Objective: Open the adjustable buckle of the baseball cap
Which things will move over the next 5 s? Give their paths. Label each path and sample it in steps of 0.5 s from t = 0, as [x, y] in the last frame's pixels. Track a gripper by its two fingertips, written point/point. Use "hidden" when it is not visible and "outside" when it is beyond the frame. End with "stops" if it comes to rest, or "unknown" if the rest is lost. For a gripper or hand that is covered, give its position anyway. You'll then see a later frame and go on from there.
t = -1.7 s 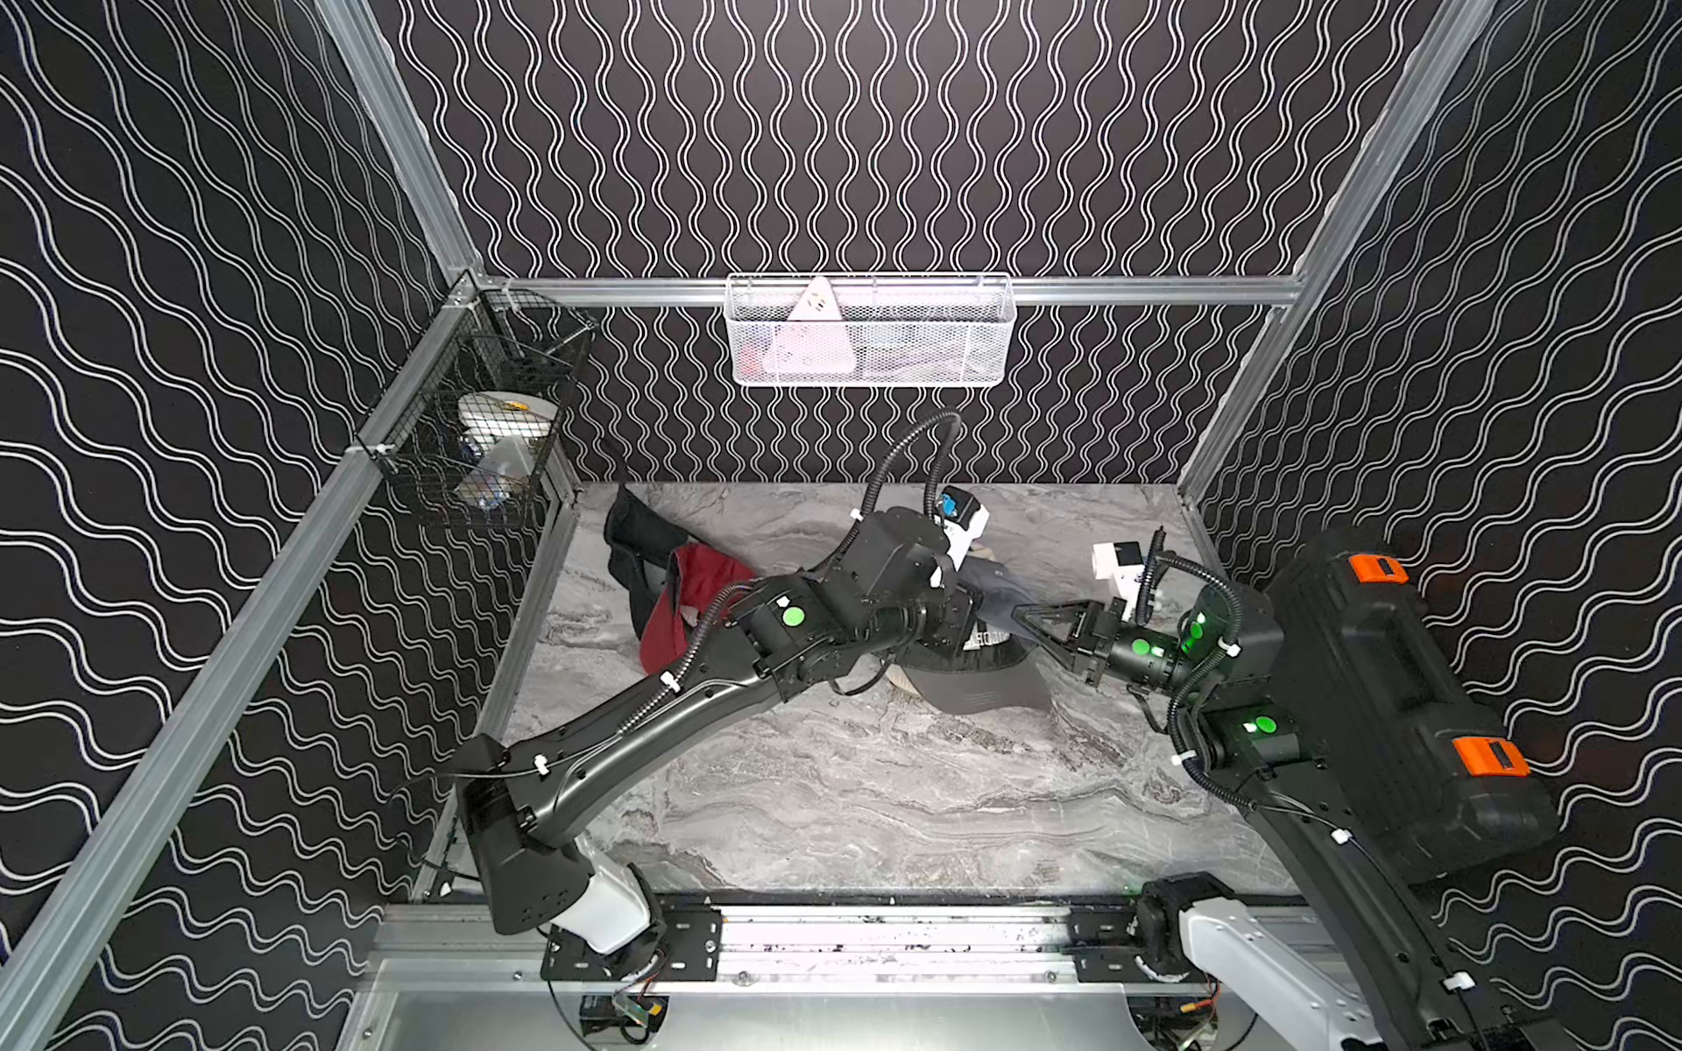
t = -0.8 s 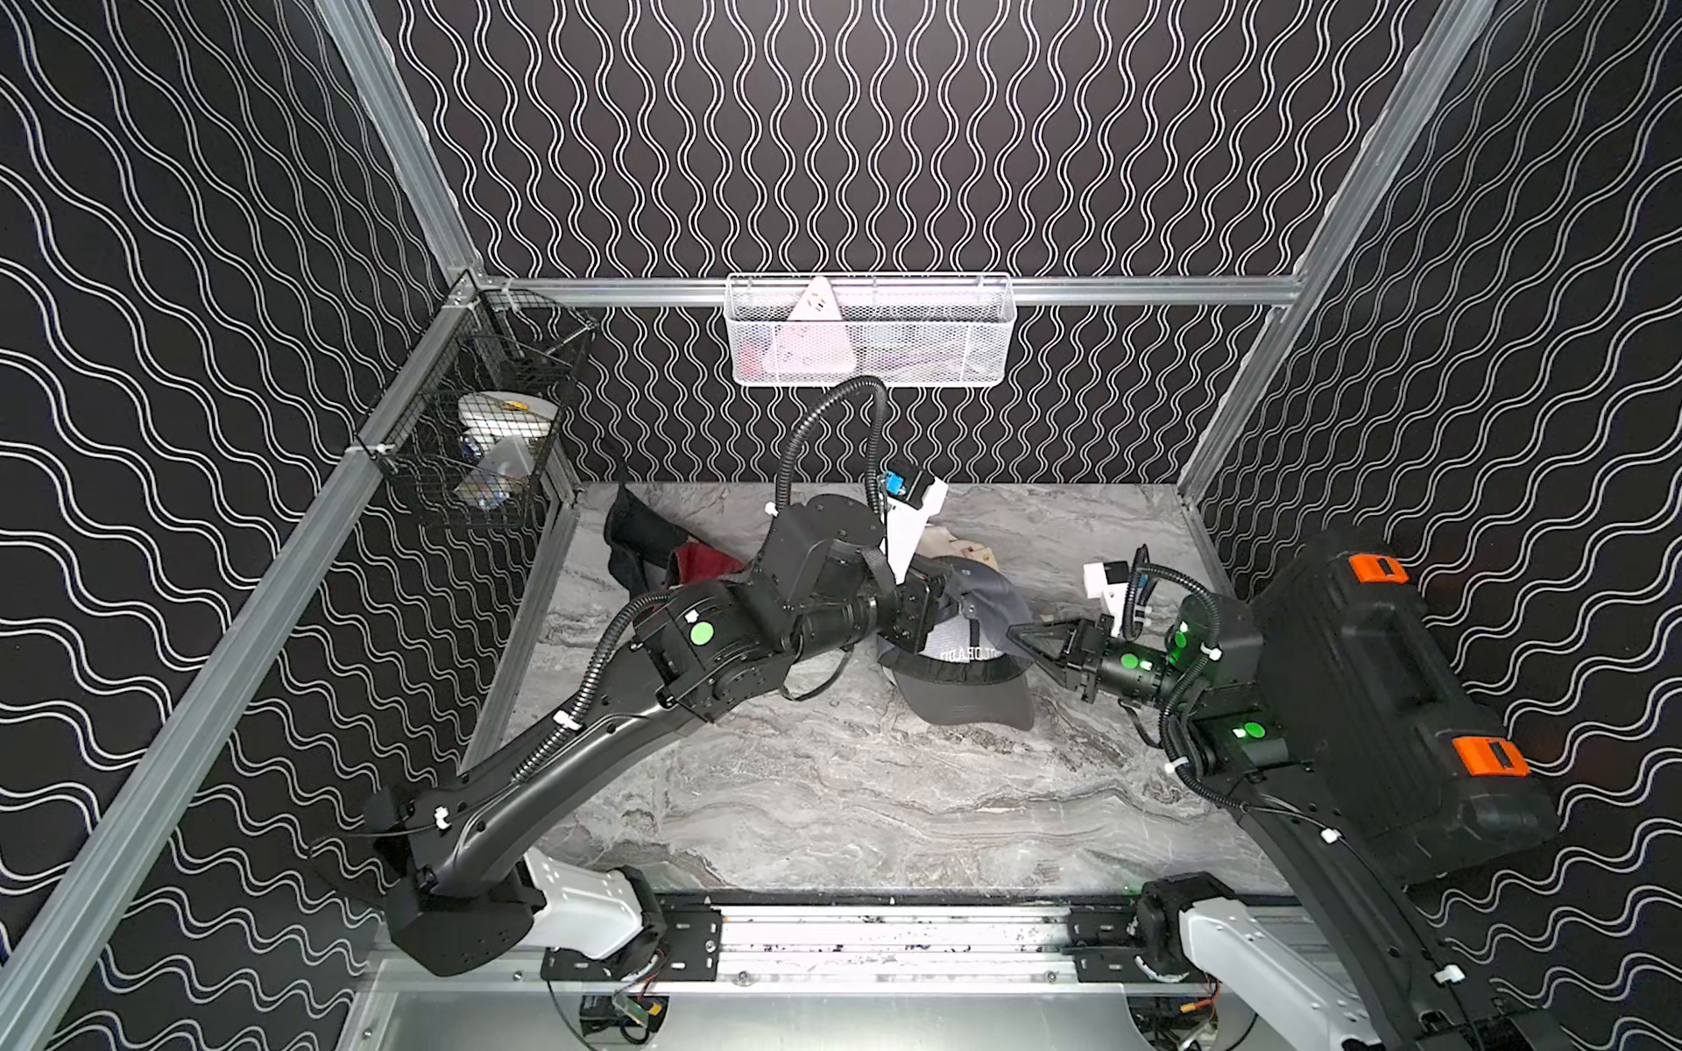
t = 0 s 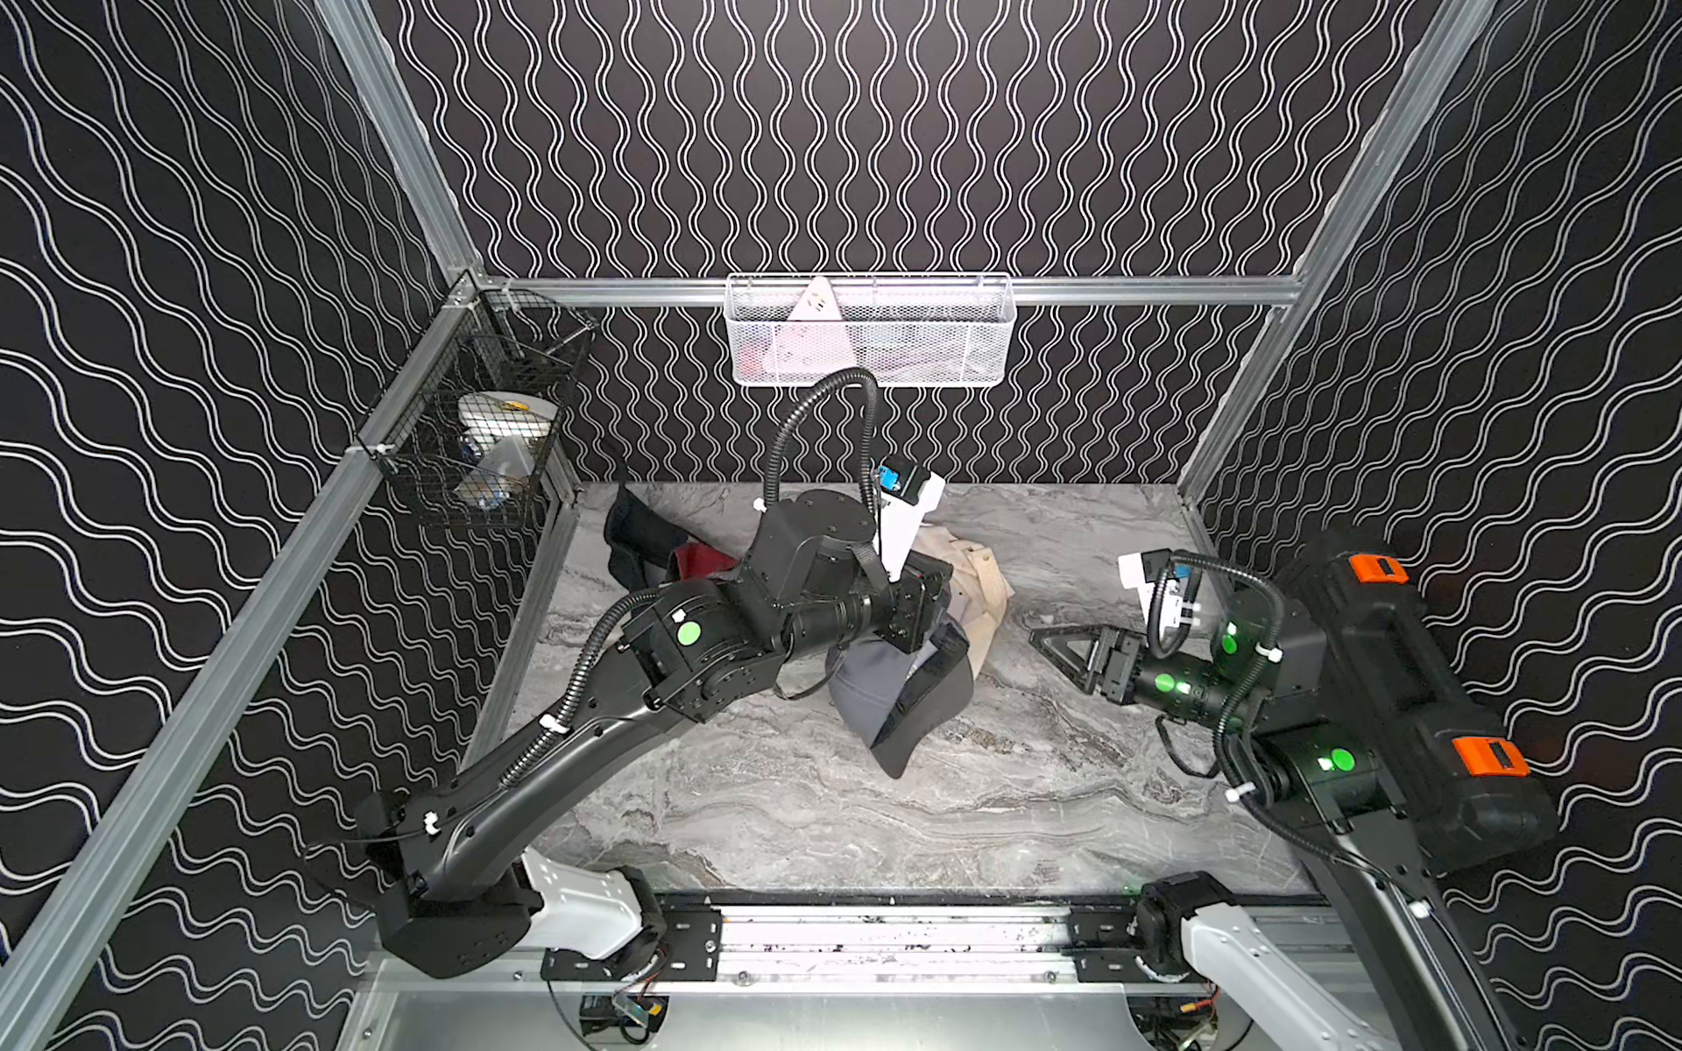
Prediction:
grey baseball cap: [901, 681] [913, 682] [925, 683] [946, 680] [947, 688] [950, 690] [953, 694] [952, 697] [945, 702] [950, 695] [964, 683]
robot's left gripper: [948, 570]/[951, 571] [950, 565]/[953, 566] [955, 572]/[958, 574] [967, 588]/[970, 590] [978, 599]/[980, 601] [979, 600]/[982, 602] [980, 595]/[983, 597] [982, 590]/[985, 592] [989, 598]/[992, 600] [953, 588]/[990, 615] [961, 619]/[985, 639]
robot's right gripper: [1032, 636]/[1052, 639] [995, 672]/[1029, 647] [948, 663]/[988, 625] [951, 643]/[978, 618] [964, 634]/[969, 629] [966, 643]/[979, 630] [971, 644]/[983, 632] [970, 649]/[985, 633] [971, 641]/[979, 633] [991, 625]/[993, 624] [1014, 606]/[1015, 605]

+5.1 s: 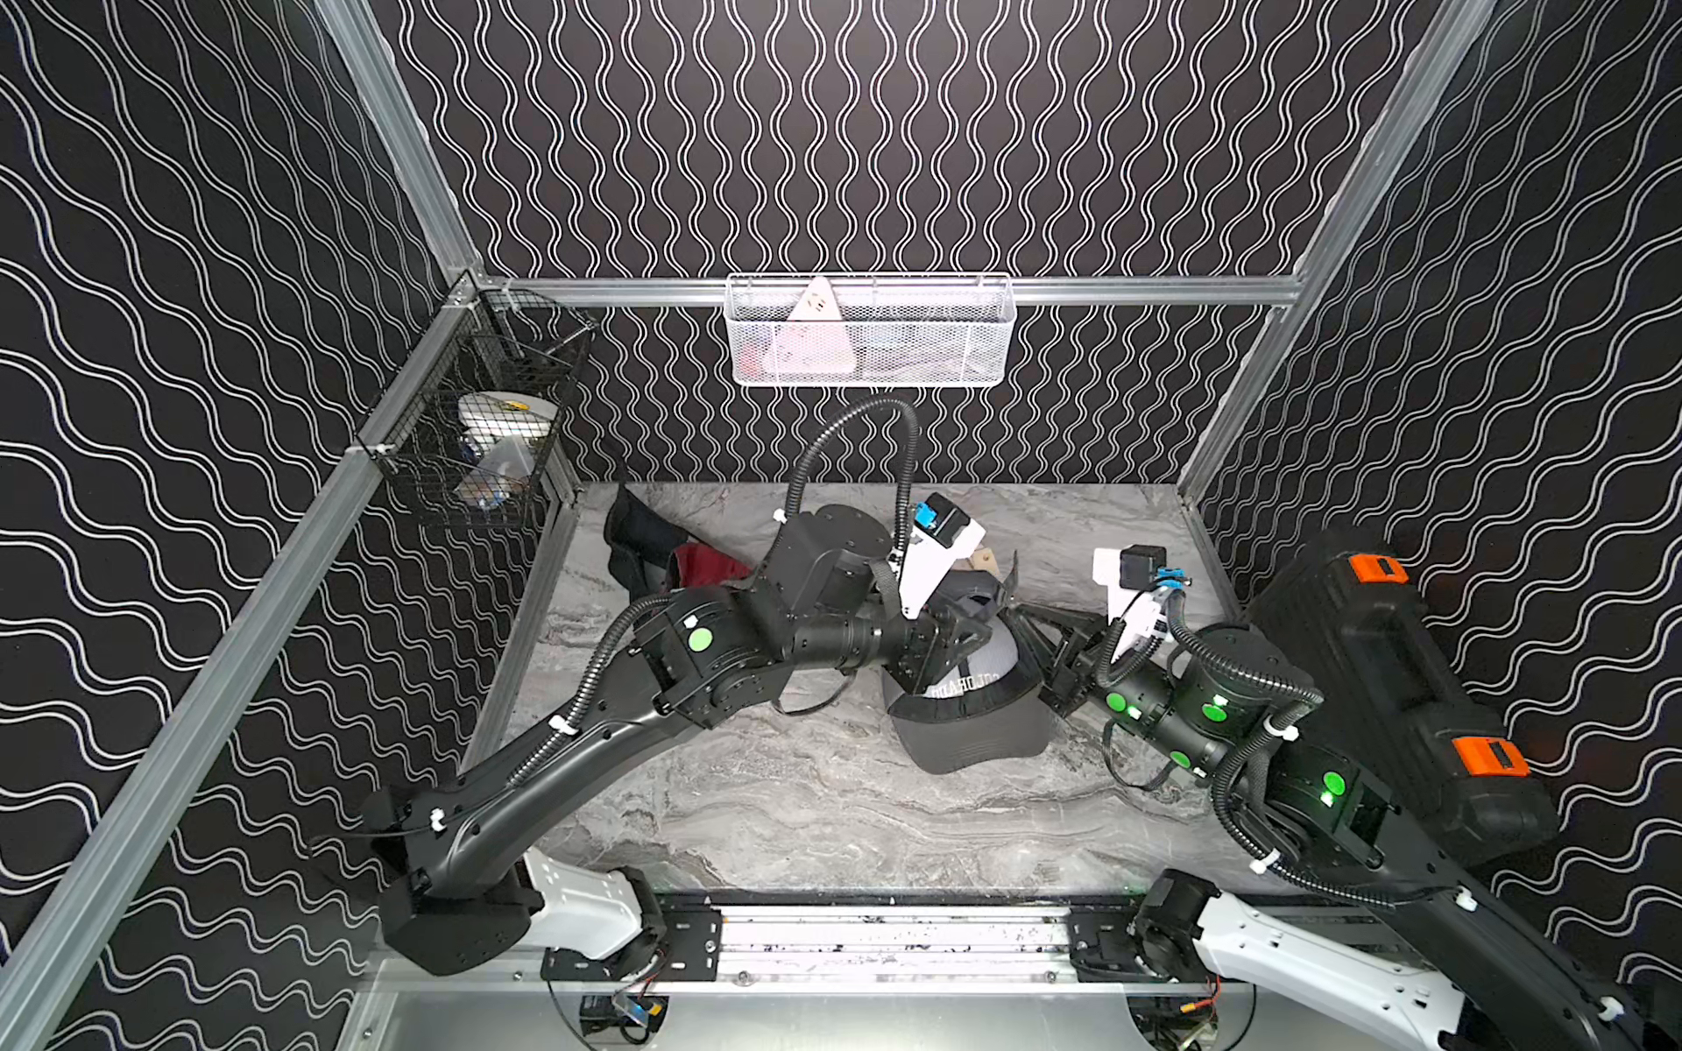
grey baseball cap: [967, 681] [974, 673] [980, 665] [959, 684] [903, 675] [831, 634] [744, 596] [725, 600] [740, 620] stops
robot's left gripper: [967, 616]/[990, 636] [988, 624]/[990, 626] [970, 644]/[973, 646] [955, 600]/[958, 602] [855, 564]/[857, 565] [757, 498]/[759, 498] [663, 458]/[665, 457] [682, 465]/[729, 457] [844, 543]/[886, 556] [869, 586]/[907, 600] [858, 608]/[897, 619]
robot's right gripper: [1011, 608]/[1012, 607] [1003, 614]/[1004, 613] [1040, 599]/[1041, 598] [1030, 628]/[1031, 628] [985, 668]/[1002, 665] [997, 674]/[1016, 671] [1005, 680]/[1026, 676] [1019, 689]/[1041, 685] [1021, 688]/[1044, 684] [1028, 688]/[1054, 684] [1036, 690]/[1062, 686]

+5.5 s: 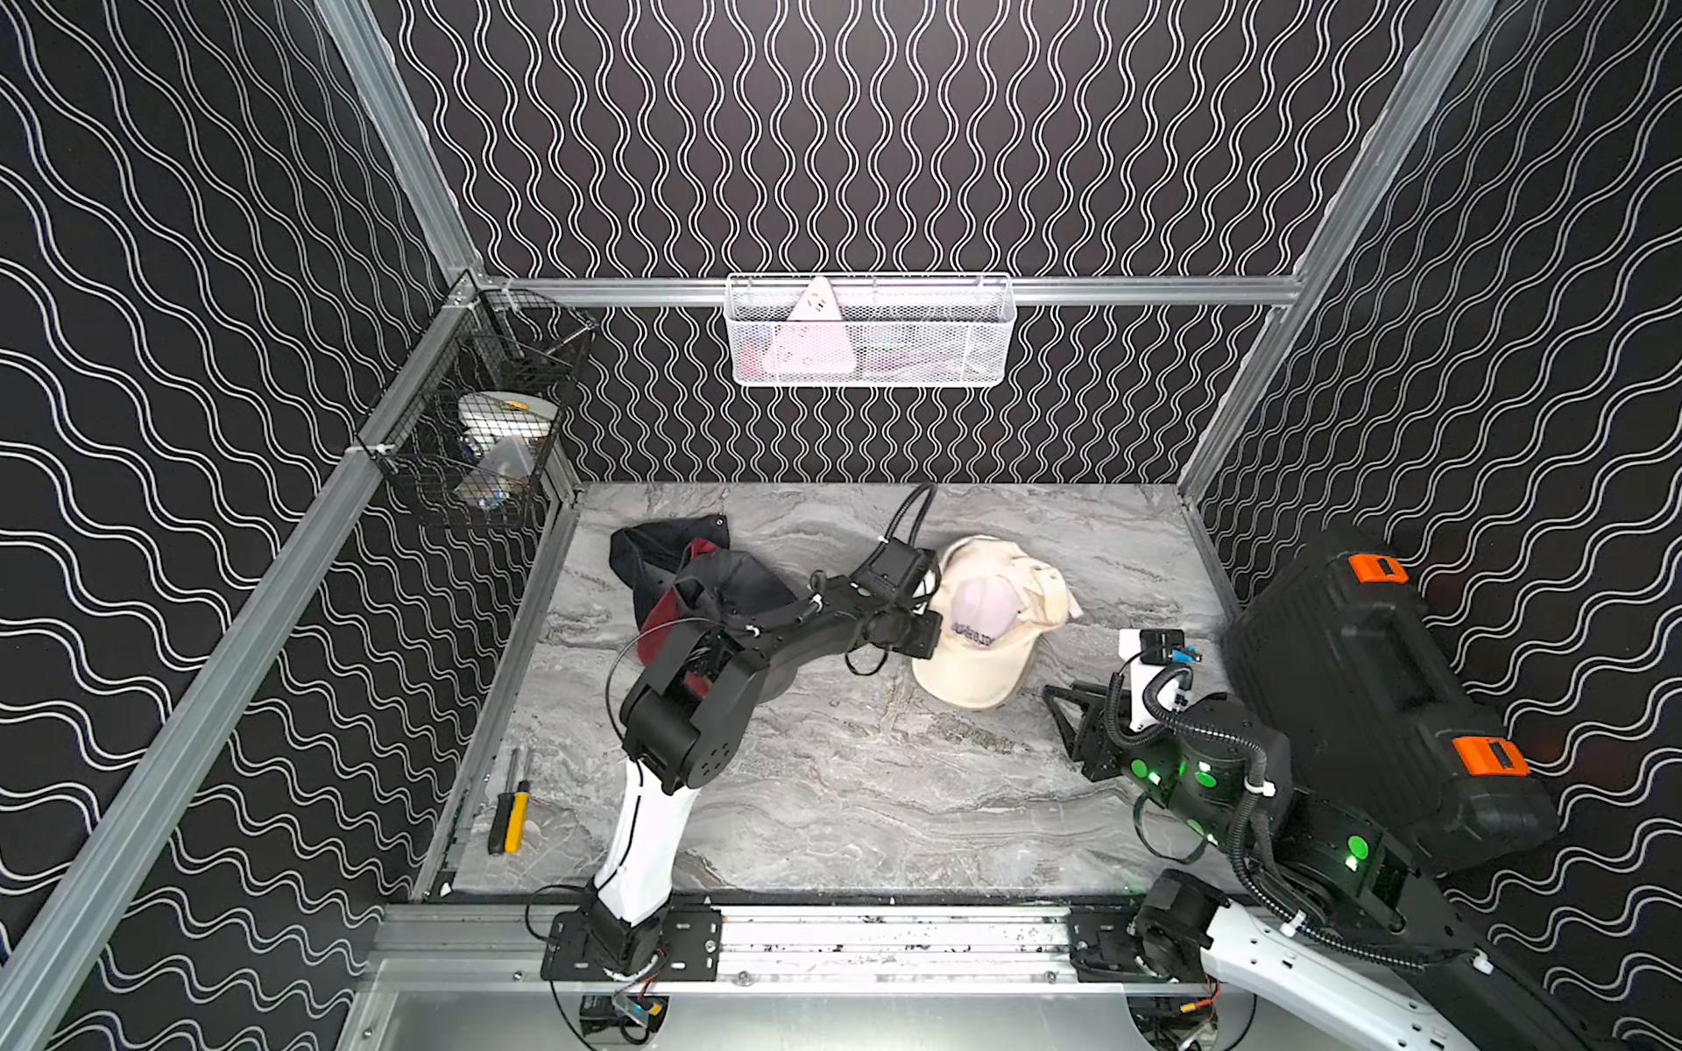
cream baseball cap with lettering: [988, 620] [1032, 643] [1046, 657] [1046, 660] [1040, 655] [1012, 639] [976, 626] [943, 619] [921, 615] stops
robot's left gripper: [925, 639]/[932, 641] [954, 664]/[984, 676] [984, 612]/[1022, 633] [992, 597]/[1026, 621] [1008, 601]/[1009, 602] [1007, 583]/[1009, 584] [974, 576]/[976, 578] [938, 559]/[940, 561] [907, 557]/[909, 559] [891, 558]/[894, 560] [892, 561]/[895, 562]
robot's right gripper: [1045, 691]/[1072, 687] [1054, 692]/[1081, 688] [1090, 678]/[1119, 676] [1102, 676]/[1132, 675] [1097, 675]/[1127, 673] [1114, 669]/[1145, 668] [1103, 669]/[1141, 671] [1050, 682]/[1090, 686] [1037, 653]/[1063, 669] [1022, 650]/[1033, 669] [1018, 644]/[1022, 660]

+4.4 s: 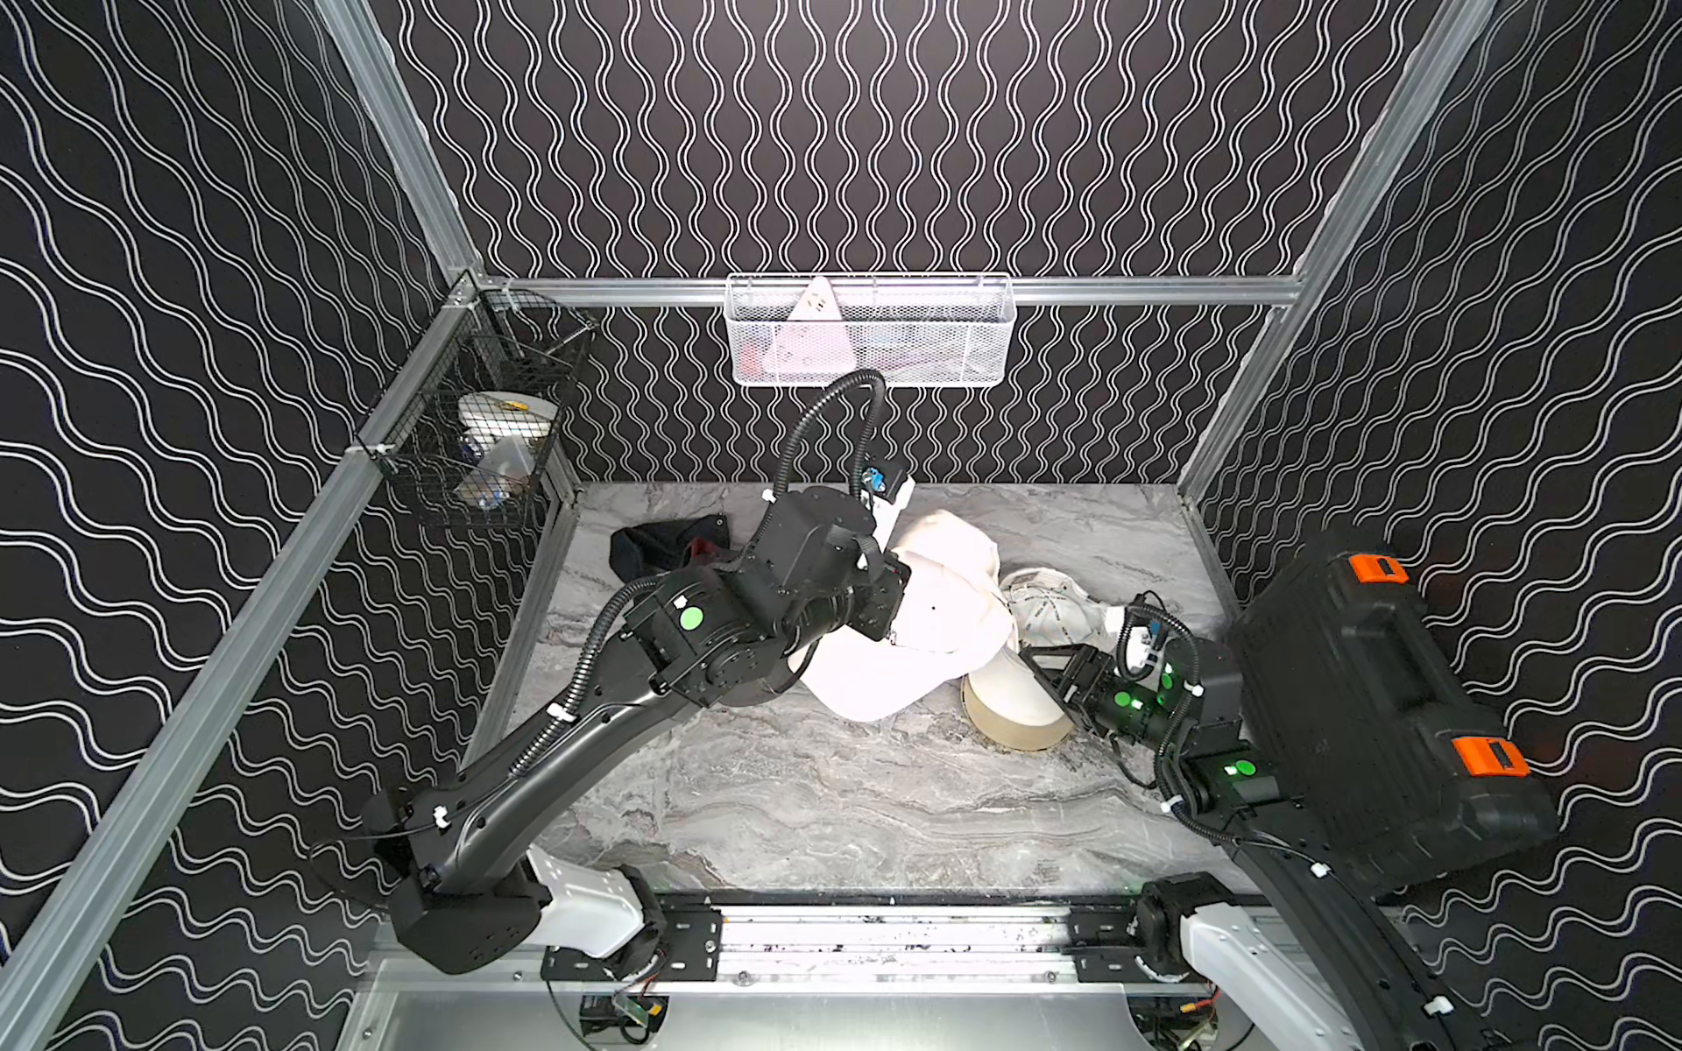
cream baseball cap with lettering: [909, 617] [909, 620] [914, 625] [920, 623] [923, 626] [934, 628] [945, 629] [949, 631] stops
robot's left gripper: [892, 558]/[895, 560] [891, 559]/[894, 561] [898, 565]/[901, 567] [906, 562]/[909, 563] [911, 566]/[914, 567] [919, 575]/[921, 576] [923, 579]/[926, 580] [925, 578]/[928, 579] [927, 586]/[930, 587] stops
robot's right gripper: [1023, 653]/[1036, 672] [1018, 642]/[1022, 659] [1018, 647]/[1021, 661] [1005, 661]/[1008, 673] [991, 660]/[995, 672] [997, 647]/[1000, 656] [1008, 640]/[1009, 644] [1014, 637]/[1018, 644] [1021, 626]/[1027, 633] stops

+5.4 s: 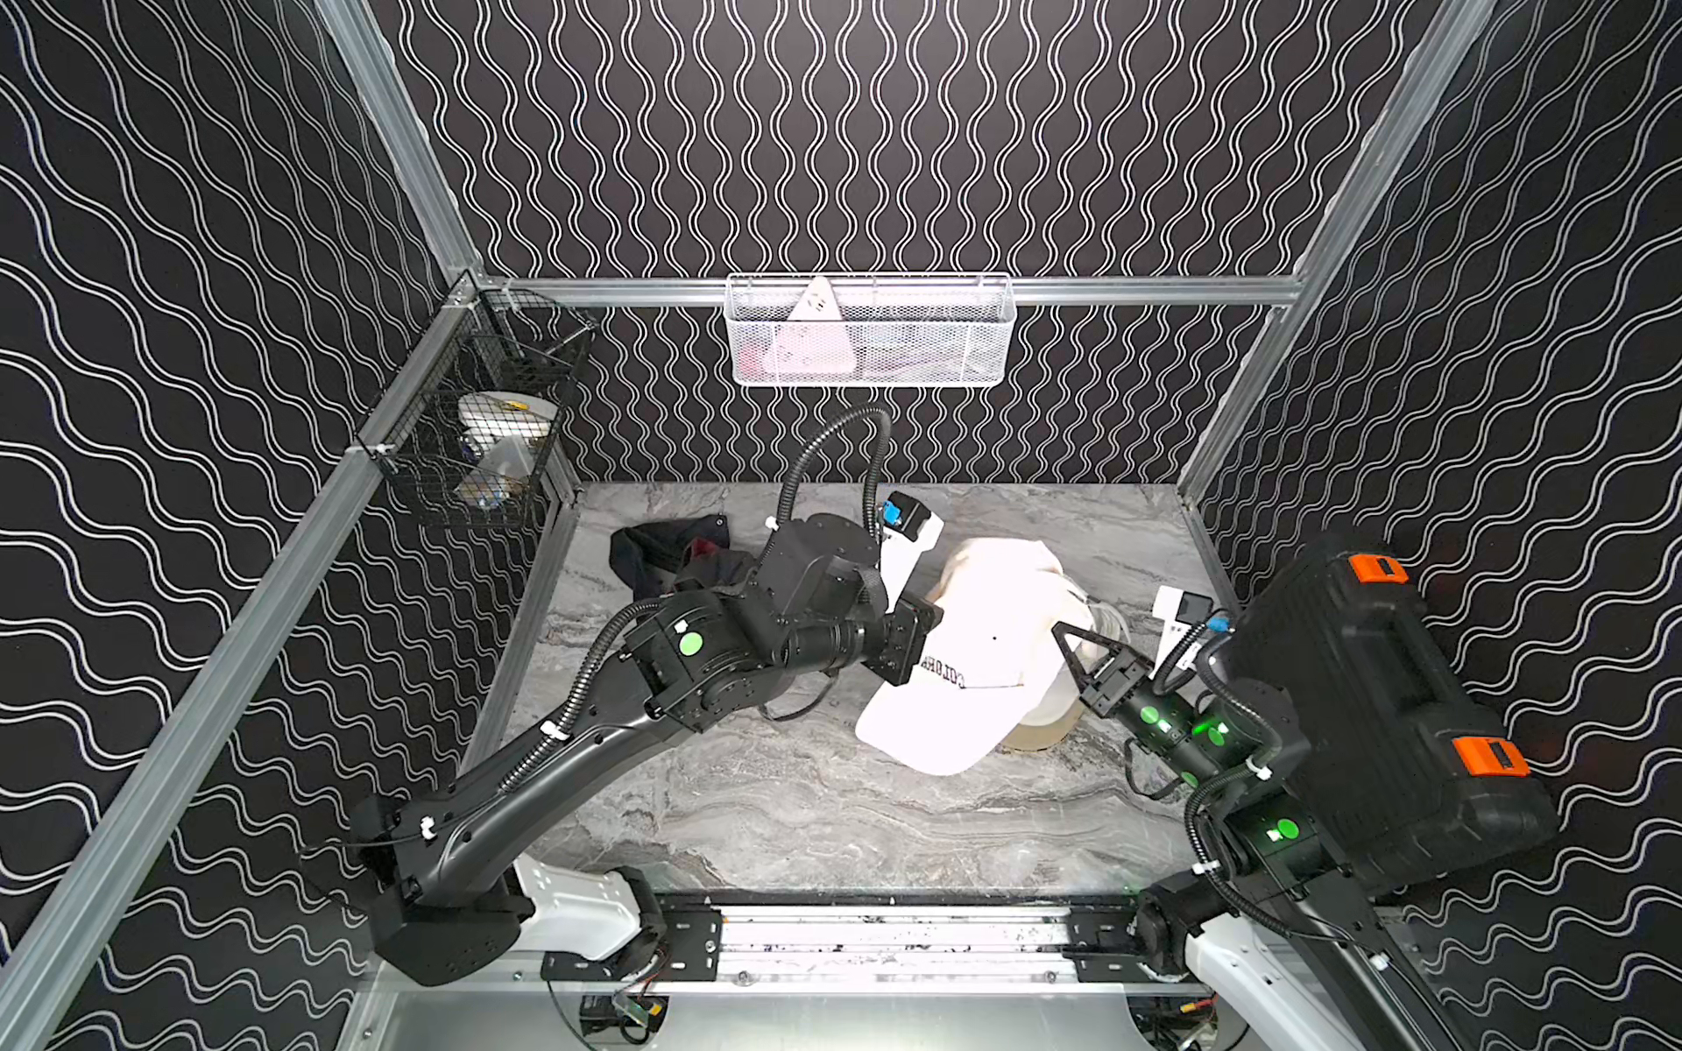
cream baseball cap with lettering: [980, 652] [1059, 655] [1032, 674] [1021, 686] [982, 717] [968, 729] [967, 719] [959, 731] [959, 738] [967, 731] [981, 719]
robot's left gripper: [939, 614]/[941, 616] [933, 638]/[947, 648] [950, 630]/[968, 645] [978, 609]/[1003, 628] [1007, 611]/[1040, 635] [1041, 617]/[1076, 642] [1065, 635]/[1068, 637] [1062, 633]/[1065, 635] [1055, 634]/[1058, 637] [1035, 649]/[1038, 651] [1007, 641]/[1036, 666]
robot's right gripper: [1057, 626]/[1057, 626] [1097, 616]/[1098, 616] [1090, 619]/[1092, 618] [1052, 634]/[1053, 634] [1031, 645]/[1032, 645] [1006, 659]/[1007, 659] [994, 669]/[995, 668] [998, 663]/[998, 662] [1003, 660]/[1003, 660] [1010, 659]/[1011, 659] [1016, 652]/[1017, 652]

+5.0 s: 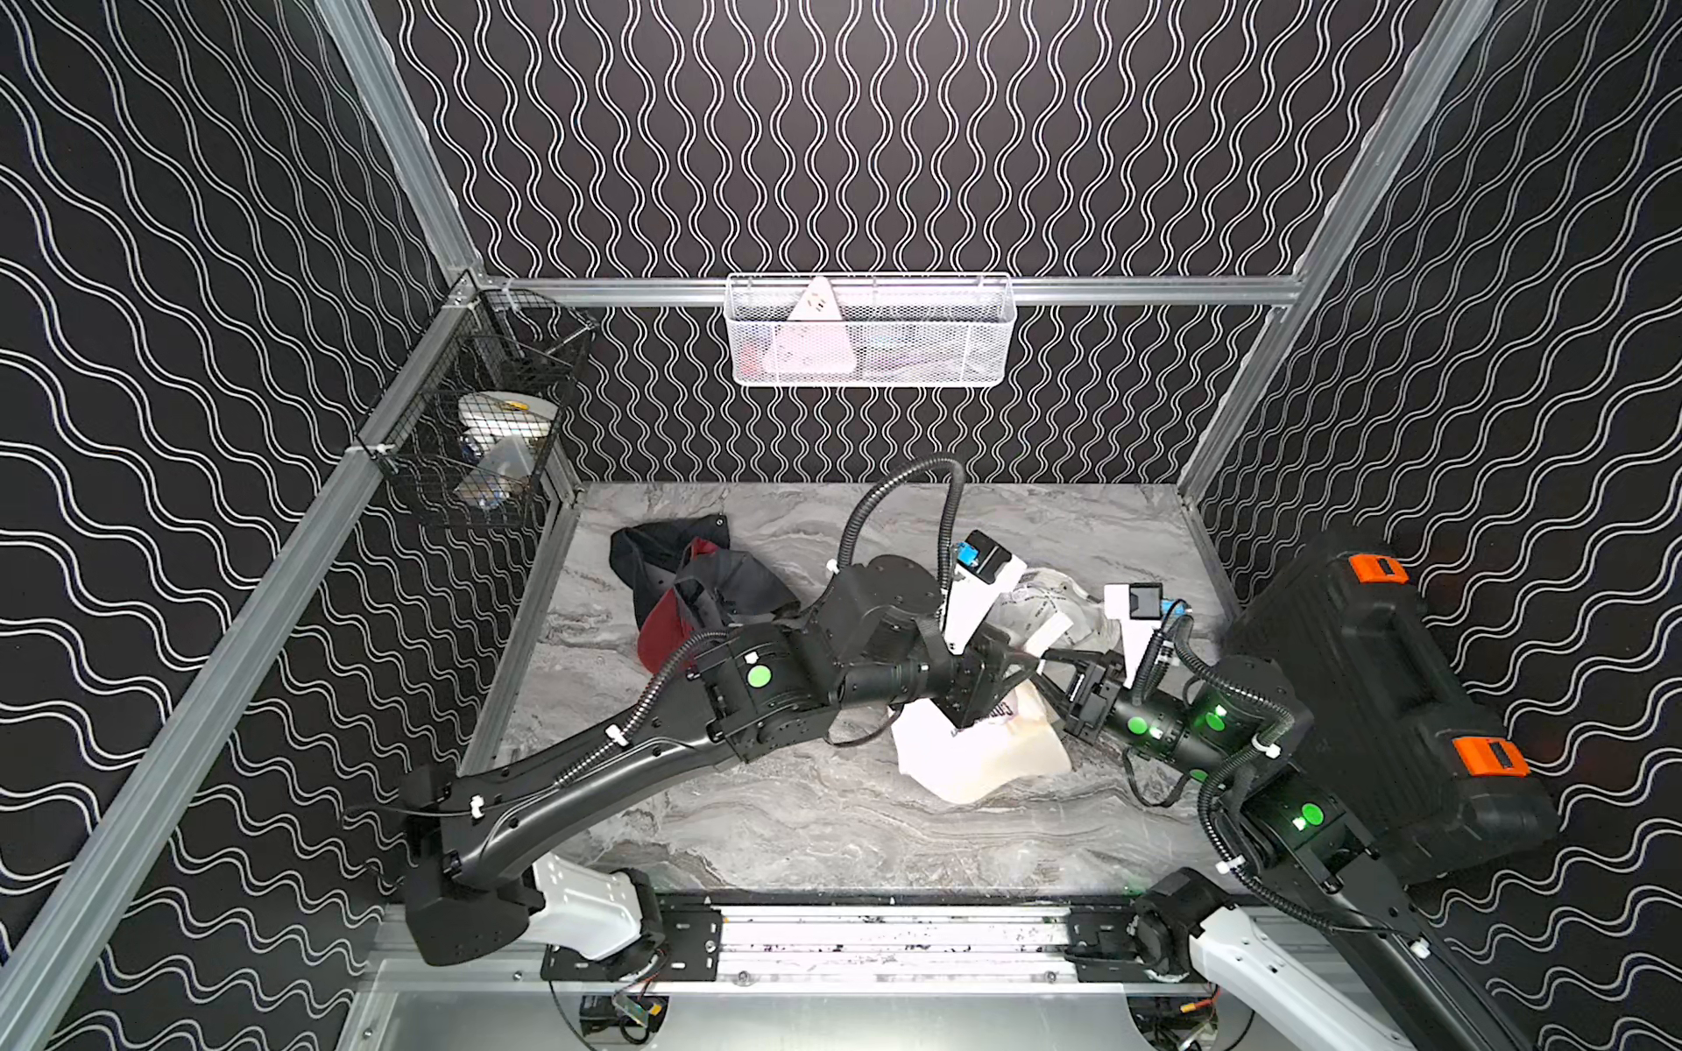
robot's left gripper: [1009, 642]/[1037, 666] [996, 657]/[1018, 680] [997, 661]/[1020, 684] [991, 653]/[1016, 676] [1003, 663]/[1004, 665] [1003, 664]/[1005, 666] [1001, 663]/[1004, 666] [1002, 666]/[1004, 669] [1009, 668]/[1011, 670] [1009, 672]/[1012, 674] [1007, 684]/[1010, 686]

